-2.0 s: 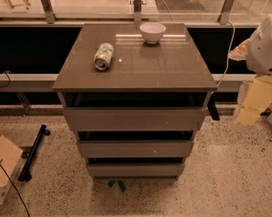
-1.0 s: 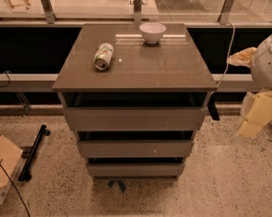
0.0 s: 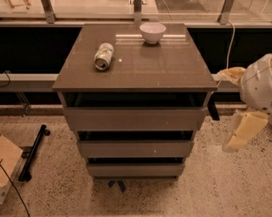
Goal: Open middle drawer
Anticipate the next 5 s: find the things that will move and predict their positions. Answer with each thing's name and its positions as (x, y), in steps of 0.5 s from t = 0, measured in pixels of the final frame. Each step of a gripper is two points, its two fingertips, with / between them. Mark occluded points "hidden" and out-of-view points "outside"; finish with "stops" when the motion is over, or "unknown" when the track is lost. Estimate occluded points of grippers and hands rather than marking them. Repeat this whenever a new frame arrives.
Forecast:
robot gripper: (218, 74)/(227, 150) (212, 81)/(219, 151) (206, 88)/(213, 153) (198, 96)/(205, 158) (191, 107)/(198, 164) (187, 115)/(191, 168) (185, 120)/(188, 170) (184, 120)/(184, 170) (183, 122)/(179, 171) (182, 126)/(175, 172) (182, 131)/(173, 174)

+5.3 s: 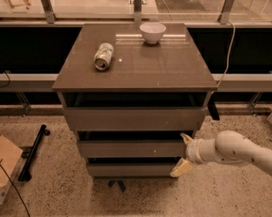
robot gripper: (181, 134)/(172, 175) (180, 135)/(170, 173) (178, 135)/(169, 171) (177, 135)/(167, 168) (174, 135)/(166, 165) (172, 136)/(164, 161) (171, 139)/(166, 153) (169, 145)/(167, 154) (168, 146)/(166, 158) (170, 143)/(165, 164) (176, 138)/(167, 170)

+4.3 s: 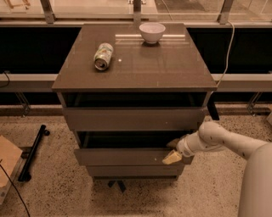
grey drawer: (134, 150) (134, 150) (134, 150) (134, 152) (134, 153) (135, 155) (135, 156) (135, 157) (135, 157) (134, 158) (134, 160)
robot gripper: (167, 145)/(164, 162) (174, 140)/(166, 168) (176, 140)/(168, 168) (175, 144)/(170, 165) (174, 148)/(171, 161) (178, 150)/(171, 172) (182, 152)/(172, 181) (184, 154)/(174, 187) (183, 154)/(173, 187) (182, 157)/(173, 184) (178, 164)/(175, 175)

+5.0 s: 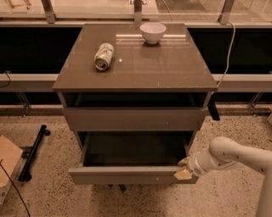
grey drawer: (134, 160) (134, 161) (133, 162) (133, 162) (133, 162) (134, 163) (134, 164) (134, 164) (135, 165) (135, 167) (135, 170)
robot gripper: (178, 164)/(175, 175) (177, 166)/(174, 177) (176, 167)/(173, 179) (176, 168)/(173, 180) (176, 168)/(173, 180) (176, 169)/(172, 184) (177, 167)/(173, 193) (179, 164)/(174, 199) (177, 171)/(173, 198) (175, 177)/(172, 195) (175, 182)/(173, 196)

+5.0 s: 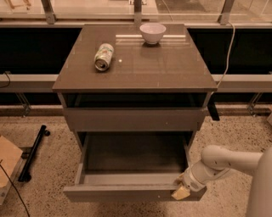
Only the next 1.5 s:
robot gripper: (175, 182)/(173, 196) (175, 182)/(173, 197) (175, 186)/(174, 201) (176, 189)/(175, 205)

